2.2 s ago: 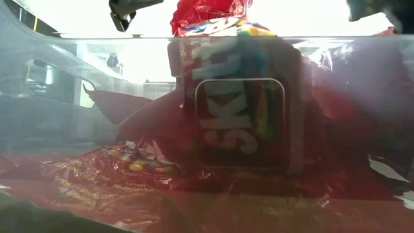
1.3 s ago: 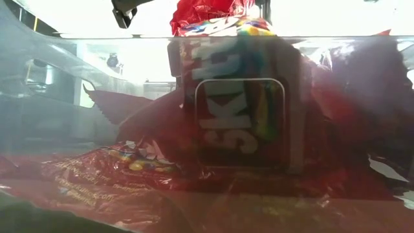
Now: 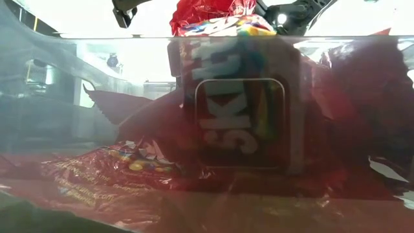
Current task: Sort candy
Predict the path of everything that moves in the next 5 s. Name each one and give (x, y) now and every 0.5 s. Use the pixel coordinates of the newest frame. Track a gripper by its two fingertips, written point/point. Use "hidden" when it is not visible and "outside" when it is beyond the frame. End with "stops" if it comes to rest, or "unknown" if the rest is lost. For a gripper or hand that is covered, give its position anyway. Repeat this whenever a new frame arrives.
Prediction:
robot's left gripper: outside outside outside outside (148, 9)/outside outside outside outside (8, 71)/(6, 70) outside outside
robot's right gripper: (205, 89)/(209, 92) (205, 50)/(214, 69) outside outside outside outside outside outside outside outside outside

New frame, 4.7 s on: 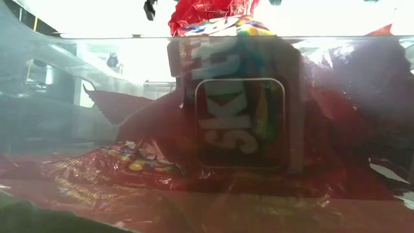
robot's left gripper: outside outside (209, 20)/(209, 20) (215, 79)/(220, 75) (209, 24)/(213, 6) outside outside stops
robot's right gripper: outside outside outside outside outside outside outside outside outside outside (310, 47)/(310, 47)

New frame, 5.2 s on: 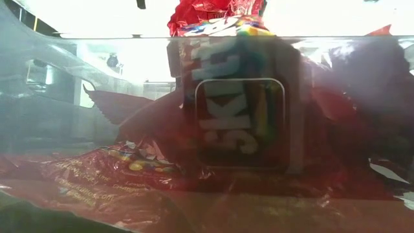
robot's left gripper: outside outside outside outside outside outside outside (47, 29)/outside outside outside outside
robot's right gripper: outside outside outside (229, 44)/(229, 44) (218, 91)/(221, 94) (219, 38)/(227, 52) outside outside outside/(228, 3) outside/(230, 7) outside

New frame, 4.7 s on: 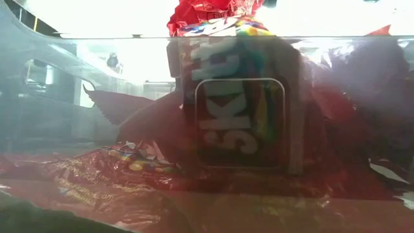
robot's left gripper: outside outside outside outside (210, 71)/(213, 70) (206, 64)/(214, 58) (168, 15)/outside outside outside outside outside
robot's right gripper: outside/(229, 5) outside outside outside outside outside outside outside stops

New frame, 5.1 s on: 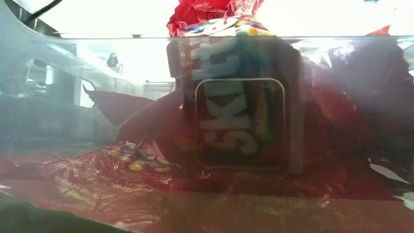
robot's left gripper: outside outside outside outside (201, 6)/(201, 5) (202, 94)/(207, 91) (201, 49)/(208, 34) outside outside outside outside
robot's right gripper: outside outside outside outside outside outside outside outside (256, 15)/(267, 26) (330, 92)/(345, 88) (370, 138)/(378, 132)

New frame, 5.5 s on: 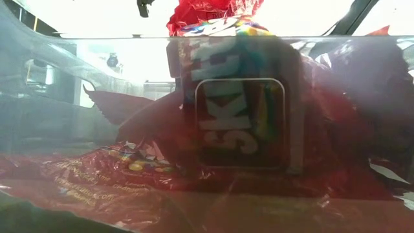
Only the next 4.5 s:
robot's right gripper: (370, 154)/(376, 146) (374, 159)/(372, 154) (366, 148)/(366, 148) (263, 48)/(263, 48) outside outside outside (213, 61)/(213, 61) (213, 75)/(222, 87) outside

